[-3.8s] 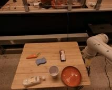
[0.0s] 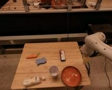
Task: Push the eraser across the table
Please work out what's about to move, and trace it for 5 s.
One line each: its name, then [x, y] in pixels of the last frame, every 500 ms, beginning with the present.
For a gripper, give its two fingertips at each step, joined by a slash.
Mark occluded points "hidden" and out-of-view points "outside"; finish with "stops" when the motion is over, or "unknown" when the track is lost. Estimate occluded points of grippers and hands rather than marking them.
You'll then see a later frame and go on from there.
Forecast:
robot's right gripper: [84, 62]/[81, 50] [83, 62]/[80, 49] [82, 61]/[79, 49] [82, 60]/[79, 48] [81, 60]/[78, 48] [80, 59]/[77, 47] [79, 58]/[77, 46] [78, 58]/[75, 46] [76, 58]/[74, 46] [76, 57]/[73, 46] [75, 57]/[72, 46]

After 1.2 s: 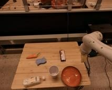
robot's right gripper: [82, 61]/[79, 49] [81, 60]/[78, 48] [80, 59]/[77, 47] [79, 58]/[76, 47] [79, 58]/[76, 46] [78, 58]/[75, 46] [77, 58]/[74, 46] [75, 57]/[73, 46] [75, 57]/[72, 46] [74, 57]/[71, 46] [73, 56]/[71, 47]

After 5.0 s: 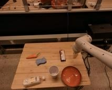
robot's right gripper: [73, 56]/[71, 47] [72, 55]/[70, 48] [70, 52]/[70, 51] [69, 53]/[69, 52] [68, 53]/[68, 52] [67, 53]/[67, 52] [66, 53]/[66, 52] [66, 53]/[65, 52] [65, 54]/[65, 53] stops

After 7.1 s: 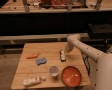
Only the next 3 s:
black eraser with white label: [63, 56] [63, 56] [63, 56] [61, 56] [59, 56] [58, 56] [57, 57]
robot's right gripper: [66, 54]/[65, 51] [66, 53]/[66, 52] [66, 54]/[66, 54] [63, 56]/[63, 55] [62, 56]/[62, 55] [60, 56]/[60, 56] [60, 56]/[60, 56]

